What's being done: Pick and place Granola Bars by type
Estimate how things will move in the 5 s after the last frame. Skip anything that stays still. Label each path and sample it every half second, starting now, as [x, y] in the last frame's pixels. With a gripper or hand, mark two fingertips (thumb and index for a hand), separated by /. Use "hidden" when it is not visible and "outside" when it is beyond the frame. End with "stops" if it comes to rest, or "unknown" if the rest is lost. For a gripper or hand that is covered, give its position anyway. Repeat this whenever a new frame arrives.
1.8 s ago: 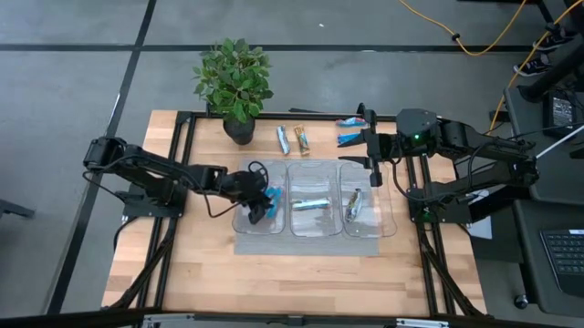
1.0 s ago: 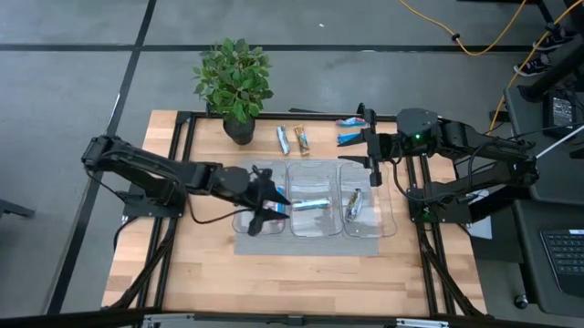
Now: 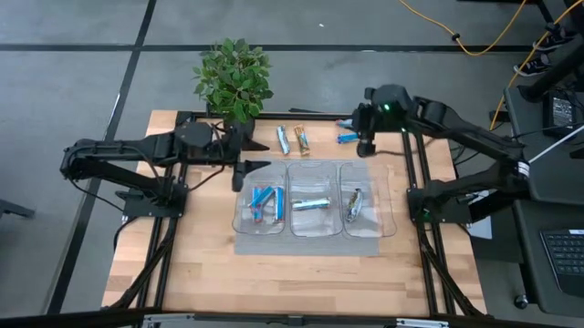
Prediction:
blue granola bar: [353, 137] [353, 137] [353, 137] [353, 137] [353, 137] [354, 137] [357, 138] [360, 131] [360, 122] [360, 116] [378, 118]
robot's left gripper: [270, 150]/[271, 162] [269, 143]/[271, 154] [260, 141]/[262, 153] stops
robot's right gripper: [345, 128]/[346, 119] [342, 124]/[342, 114] [341, 140]/[342, 124] [345, 143]/[347, 129] [345, 143]/[348, 129] [345, 140]/[346, 132] [350, 142]/[350, 142] [352, 134]/[352, 133] [356, 122]/[356, 121] [356, 121]/[356, 120] [374, 117]/[374, 117]

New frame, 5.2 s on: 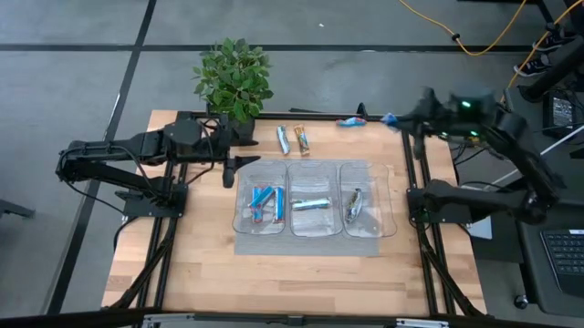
blue granola bar: [391, 121] [388, 133] [386, 145] [376, 162] [367, 174] [366, 179] [364, 190] [362, 201] [363, 209] [364, 215] [364, 216]
robot's right gripper: [389, 123]/[389, 122] [411, 131]/[411, 130] [407, 135]/[407, 134] [374, 166]/[374, 165] [366, 177]/[366, 176] [367, 182]/[367, 181] [365, 192]/[365, 191] [363, 204]/[363, 203] [363, 215]/[362, 214] [363, 220]/[363, 219] [362, 220]/[361, 220]

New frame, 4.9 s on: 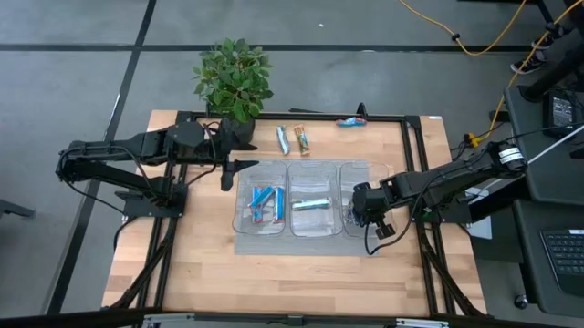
hand on the right: outside outside outside outside outside [388, 315]/[394, 297] [382, 306]/[387, 288] [379, 296]/[384, 278] [378, 294]/[383, 276] [378, 296]/[384, 281] [382, 298]/[388, 285]
robot's right gripper: [362, 220]/[361, 220] [364, 222]/[363, 219] [362, 220]/[360, 215] [349, 180]/[348, 174] [352, 148]/[351, 138] [350, 127]/[350, 114] [345, 130]/[344, 119] [345, 127]/[345, 116] [345, 130]/[345, 119] [345, 127]/[345, 124] [350, 130]/[350, 128]

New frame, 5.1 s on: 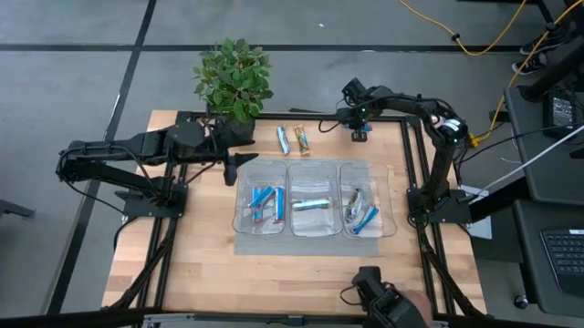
blue and pink granola bar: [358, 126] [360, 122] [361, 122] [352, 128] [334, 136] [316, 145] [299, 148] [292, 144] [290, 144] [287, 143] [282, 142]
robot's left gripper: [256, 143]/[258, 154] [255, 145]/[257, 155] [255, 145]/[257, 155] [255, 145]/[257, 155] [260, 148]/[260, 159] [267, 146]/[268, 158] [281, 147]/[281, 164] [283, 144]/[282, 163] [295, 143]/[295, 162] [295, 146]/[295, 149] [289, 145]/[289, 146]
robot's right gripper: [350, 127]/[350, 126] [353, 121]/[353, 120] [355, 118]/[355, 117] [351, 130]/[351, 128] [335, 138]/[335, 137] [320, 144]/[320, 144] [296, 147]/[296, 146] [289, 142]/[289, 141] [290, 141]/[290, 140] [290, 142]/[290, 141] [291, 147]/[291, 137]

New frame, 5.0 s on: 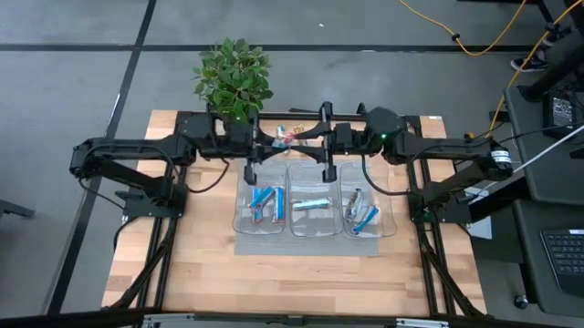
blue and pink granola bar: [282, 142] [263, 144] [254, 156] [258, 164] [261, 171] [262, 176] [263, 180] stops
robot's left gripper: [289, 145]/[289, 146] [268, 145]/[268, 145] [253, 159]/[253, 159] [255, 170]/[255, 170] [257, 175]/[257, 175] [258, 182]/[258, 183] [256, 189]/[256, 190] [255, 188]/[255, 190] [255, 183]/[256, 190] [255, 169]/[257, 178] [262, 152]/[265, 162]
robot's right gripper: [291, 147]/[291, 137] [309, 143]/[310, 133] [319, 143]/[320, 134] [319, 143]/[320, 134] [319, 143]/[319, 134] [319, 143]/[320, 134] [319, 146]/[320, 137] [320, 148]/[321, 139] [320, 149]/[321, 139] [323, 141]/[324, 132] [313, 135]/[314, 128]

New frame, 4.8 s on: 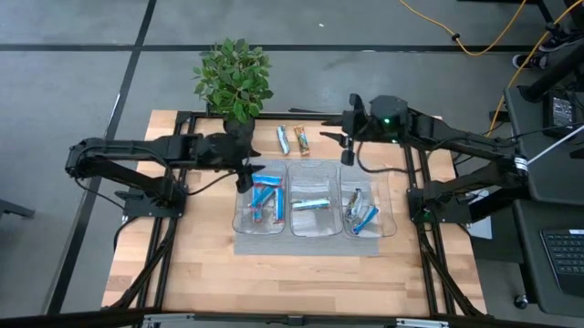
golden brown granola bar: [302, 139] [302, 139] [302, 139] [302, 139] [302, 139] [302, 139] [301, 141] [300, 143] [301, 141] [303, 134] [305, 127]
hand on the right: outside outside [343, 325]/[354, 313] [331, 314]/[345, 303] [325, 311]/[339, 300] [323, 311]/[335, 301] [320, 313]/[331, 304] [318, 314]/[328, 306] [318, 315]/[327, 307] outside outside
robot's left gripper: [261, 158]/[264, 167] [264, 153]/[267, 164] [263, 141]/[267, 153] [254, 121]/[259, 133] [250, 117]/[256, 129] stops
robot's right gripper: [320, 133]/[321, 125] [307, 135]/[308, 128] [306, 123]/[312, 110] [301, 119]/[310, 109] [302, 133]/[310, 124] [301, 137]/[309, 127] [296, 140]/[303, 132] [295, 144]/[302, 137] [296, 143]/[297, 142] [298, 142]/[298, 142] [304, 127]/[304, 126]

